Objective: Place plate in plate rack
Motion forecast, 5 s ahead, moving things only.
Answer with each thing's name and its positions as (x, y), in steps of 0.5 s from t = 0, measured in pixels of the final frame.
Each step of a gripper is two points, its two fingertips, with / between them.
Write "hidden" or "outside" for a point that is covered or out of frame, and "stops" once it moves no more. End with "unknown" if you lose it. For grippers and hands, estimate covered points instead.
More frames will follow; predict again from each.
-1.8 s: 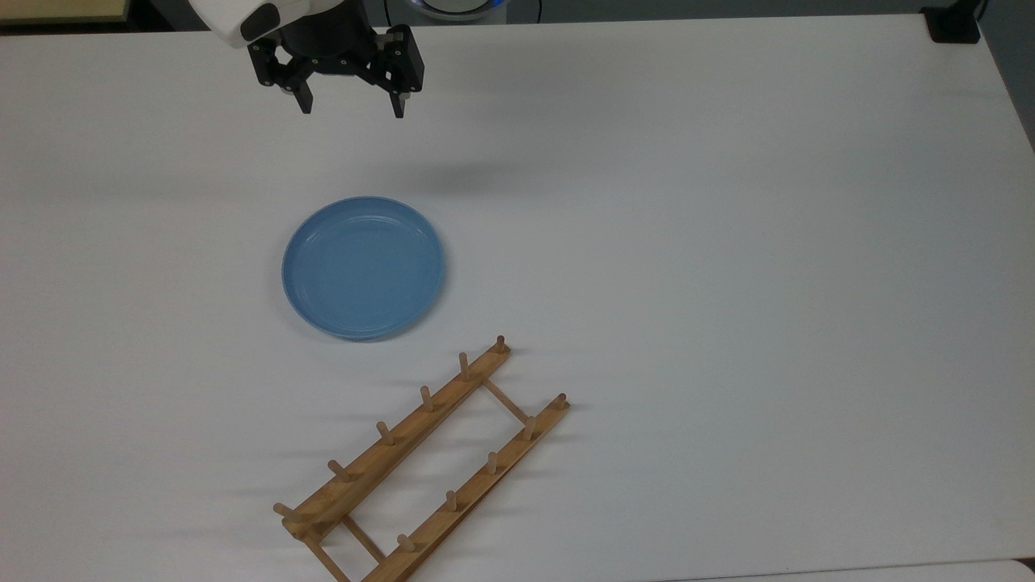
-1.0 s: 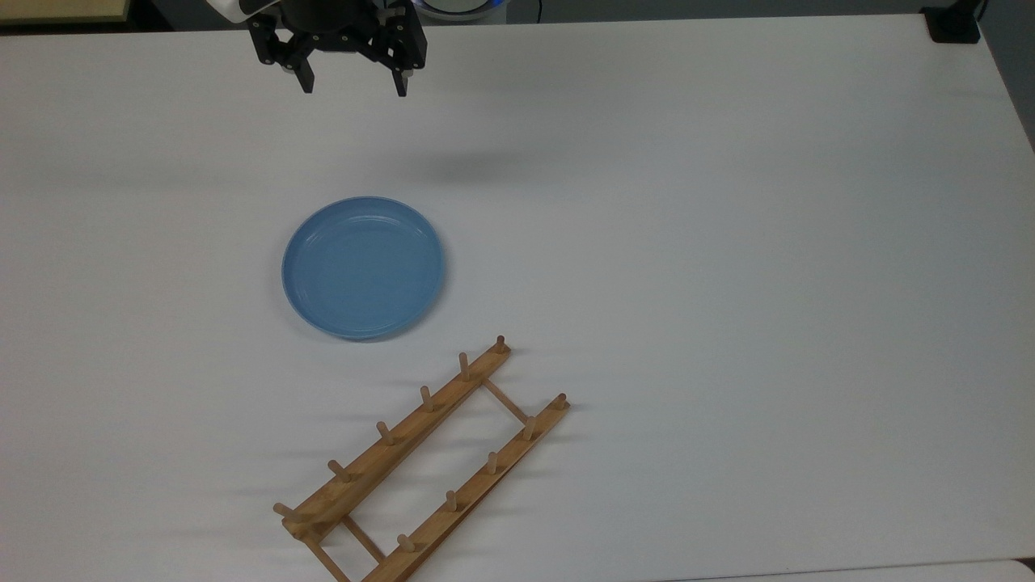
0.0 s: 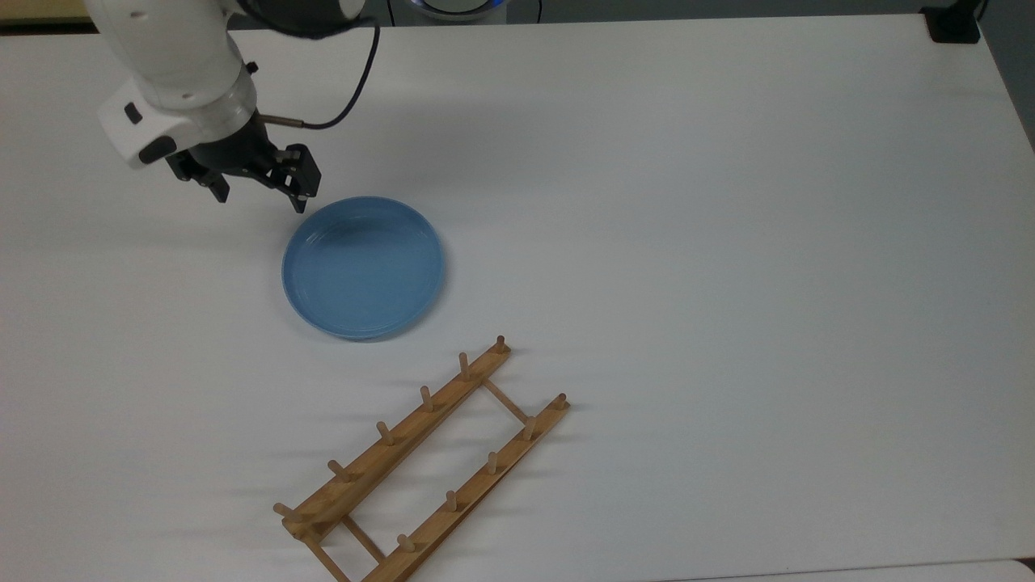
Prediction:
blue plate: (364, 268) (364, 268) (364, 268) (362, 278) (359, 283) (328, 299) (277, 340) (268, 373) (285, 395) (337, 408) (387, 421)
gripper: (230, 197)/(300, 206) (246, 248)/(309, 256) (267, 268)/(308, 273) (281, 272)/(298, 274) (284, 273)/(290, 274) (252, 275)/(256, 276) (189, 303)/(193, 303) (151, 338)/(155, 339) (163, 337)/(168, 338) (215, 353)/(220, 354) (276, 380)/(281, 381)

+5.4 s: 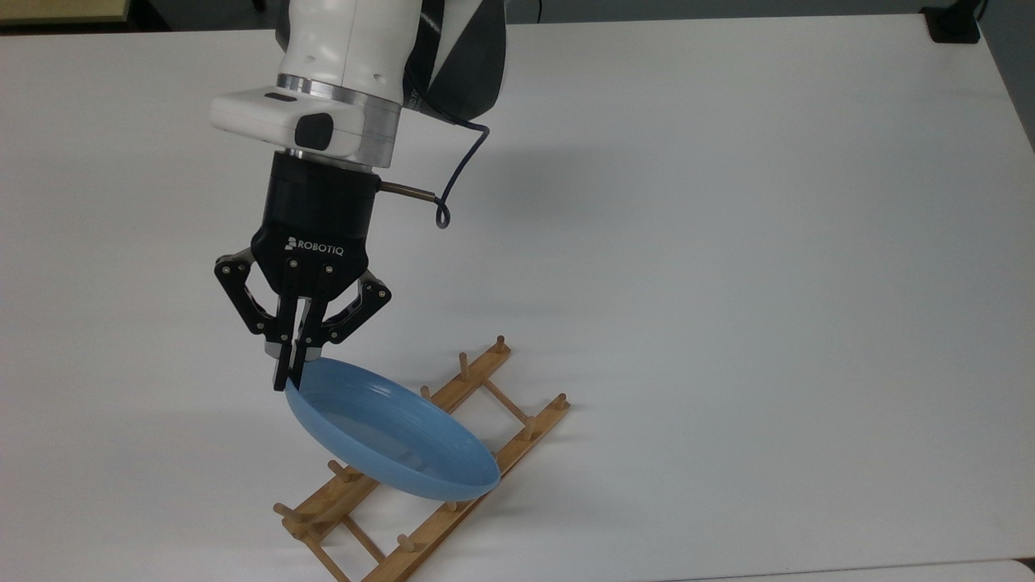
blue plate: (391, 428) (409, 433) (409, 431) (408, 431) (406, 432) (374, 429) (348, 427) (333, 437) (344, 454) (370, 469) (389, 471)
gripper: (281, 387)/(286, 388) (306, 397)/(311, 397) (315, 398)/(319, 398) (319, 396)/(323, 396) (316, 396)/(320, 396) (292, 387)/(297, 388) (254, 377)/(259, 378) (240, 377)/(245, 378) (252, 417)/(257, 418) (290, 432)/(294, 432) (315, 439)/(326, 441)

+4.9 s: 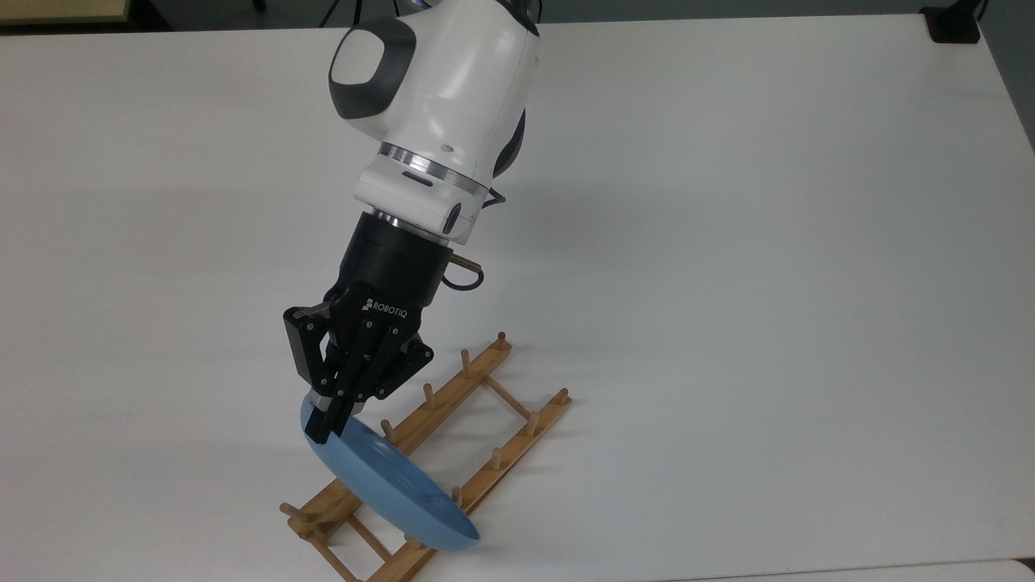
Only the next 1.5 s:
gripper: (316, 439)/(323, 440) (324, 438)/(385, 446) (460, 443)/(523, 451) (424, 326)/(508, 356)

